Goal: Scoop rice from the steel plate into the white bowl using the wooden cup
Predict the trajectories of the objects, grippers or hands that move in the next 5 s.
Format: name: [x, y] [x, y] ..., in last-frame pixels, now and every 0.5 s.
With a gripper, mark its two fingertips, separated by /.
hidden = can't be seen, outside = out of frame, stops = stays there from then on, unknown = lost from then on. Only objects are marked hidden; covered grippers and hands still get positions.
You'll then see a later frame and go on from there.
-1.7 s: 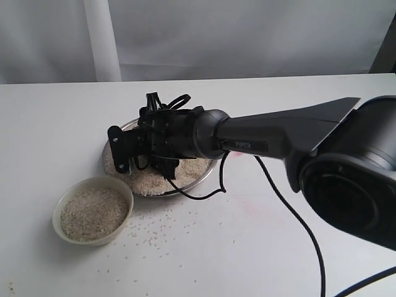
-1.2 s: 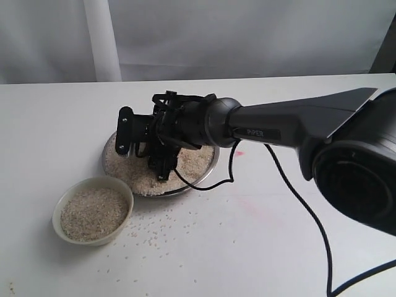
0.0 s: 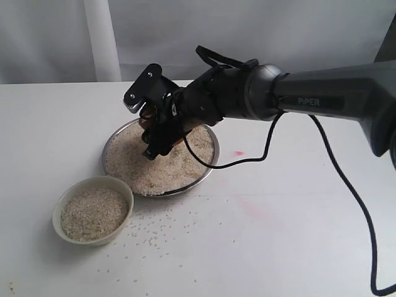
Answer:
wooden cup: [160, 126] hidden hidden hidden hidden [98, 131] [104, 133] [113, 135] hidden hidden [171, 109]
robot's right gripper: [153, 141]/[174, 112] [132, 157]/[137, 115] [117, 179]/[96, 139] [114, 168]/[78, 139] [109, 153]/[69, 127] [110, 146]/[67, 122] [106, 142]/[60, 120] [118, 156]/[92, 117] [177, 121]/[182, 83] [200, 102]/[187, 68] [185, 110]/[166, 82]

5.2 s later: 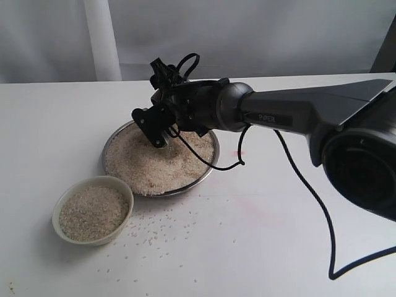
wooden cup: [171, 109] [174, 125] [162, 130] [152, 135] hidden hidden hidden hidden [157, 150] [153, 150] [148, 140]
robot's right gripper: [185, 109]/[165, 81] [183, 120]/[165, 92] [174, 128]/[156, 100] [160, 138]/[143, 109] [155, 145]/[140, 115] [156, 151]/[143, 119] [155, 156]/[144, 123] [150, 163]/[144, 128] [149, 171]/[154, 136] [144, 172]/[156, 140] [135, 165]/[156, 139]

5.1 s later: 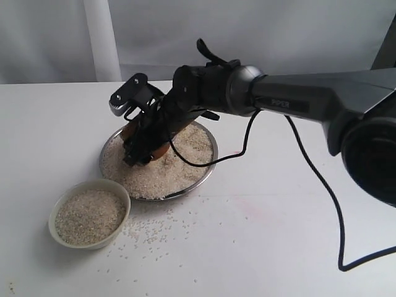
wooden cup: [147, 138] [146, 130] [134, 131] hidden hidden hidden [104, 153] [94, 157] [92, 158] [88, 149] [91, 119]
robot's right gripper: [132, 157]/[154, 131] [130, 148]/[154, 124] [125, 157]/[142, 122] [113, 182]/[109, 137] [118, 189]/[96, 150] [125, 170]/[94, 138] [122, 167]/[85, 139] [122, 165]/[82, 140] [112, 167]/[71, 141] [105, 179]/[75, 143] [80, 145]/[81, 95]

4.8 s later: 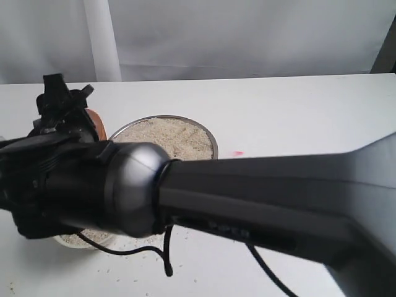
wooden cup: [81, 132] [107, 101] [133, 69] [242, 59] [305, 101] [335, 130] [306, 125] [287, 139] [282, 151] [285, 152] [286, 153]
robot's right gripper: [80, 156]/[69, 107] [84, 115]/[105, 69] [126, 88]/[159, 47] [221, 82]/[259, 49] [303, 105]/[345, 93] [296, 138]/[335, 123] [273, 131]/[307, 118] [260, 147]/[290, 135] [257, 158]/[287, 145] [255, 159]/[288, 144] [254, 143]/[292, 127]

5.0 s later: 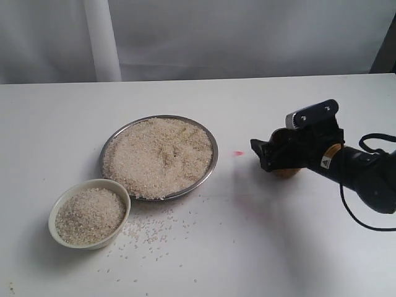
robot's right gripper: [254, 143]/[292, 127] [270, 102]/[317, 85] [313, 131]/[330, 124] [321, 132]/[321, 132] [328, 130]/[328, 130] outside outside outside outside stops

